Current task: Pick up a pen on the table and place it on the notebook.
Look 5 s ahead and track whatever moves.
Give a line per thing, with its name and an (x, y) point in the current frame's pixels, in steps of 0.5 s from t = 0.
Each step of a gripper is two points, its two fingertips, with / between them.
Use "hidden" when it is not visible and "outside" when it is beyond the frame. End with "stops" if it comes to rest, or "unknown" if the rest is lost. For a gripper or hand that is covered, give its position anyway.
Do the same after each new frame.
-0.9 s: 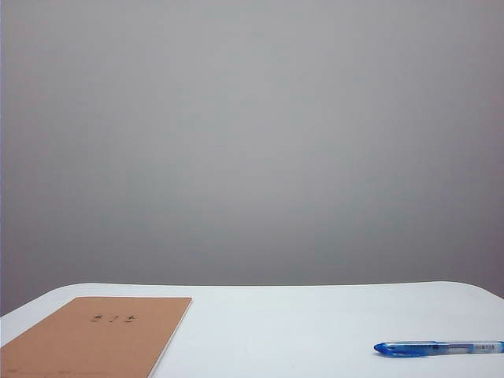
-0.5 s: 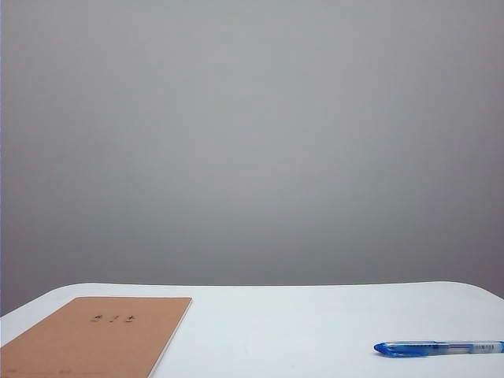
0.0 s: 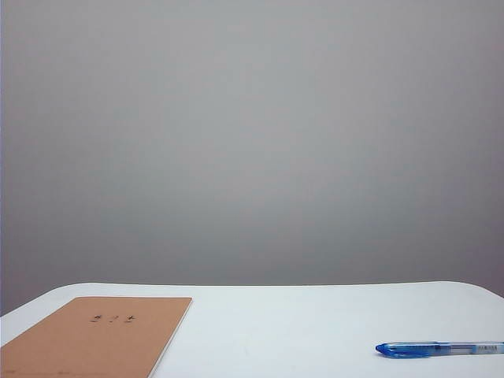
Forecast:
blue pen: (447, 348) (447, 348) (447, 348) (447, 348) (447, 348) (447, 348) (447, 348) (447, 348) (446, 345) (435, 322) (296, 230)
robot's left gripper: outside outside (7, 32)/(8, 32) (70, 102)/(70, 102) (128, 118)/(128, 118) (138, 117)/(139, 116) (146, 113)/(147, 113) (149, 115)/(150, 115) (150, 114)/(151, 113) (150, 114)/(151, 113) (118, 100)/(118, 99)
robot's right gripper: outside outside (437, 23)/(438, 24) (415, 139)/(416, 139) (447, 235)/(441, 226) (456, 272)/(439, 259) (454, 314)/(433, 294) (463, 357)/(442, 327) (455, 354)/(448, 340) (442, 334)/(442, 332) (303, 233)/(304, 231)

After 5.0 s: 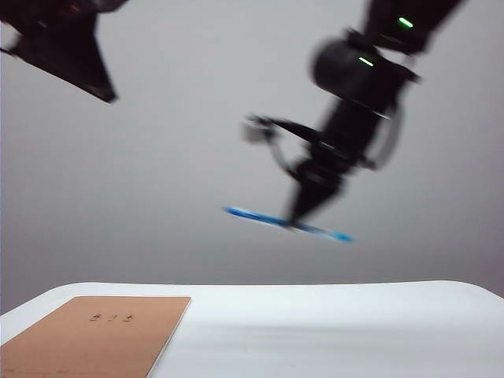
blue pen: (288, 224) (161, 235) (111, 287) (102, 331) stops
robot's left gripper: (110, 98)/(110, 98) (21, 26)/(21, 26) outside outside outside outside outside outside outside outside outside
robot's right gripper: (289, 227)/(290, 226) (134, 230)/(136, 229) (88, 284)/(90, 283) (84, 338)/(94, 332) (75, 248)/(107, 238) outside outside outside outside outside outside

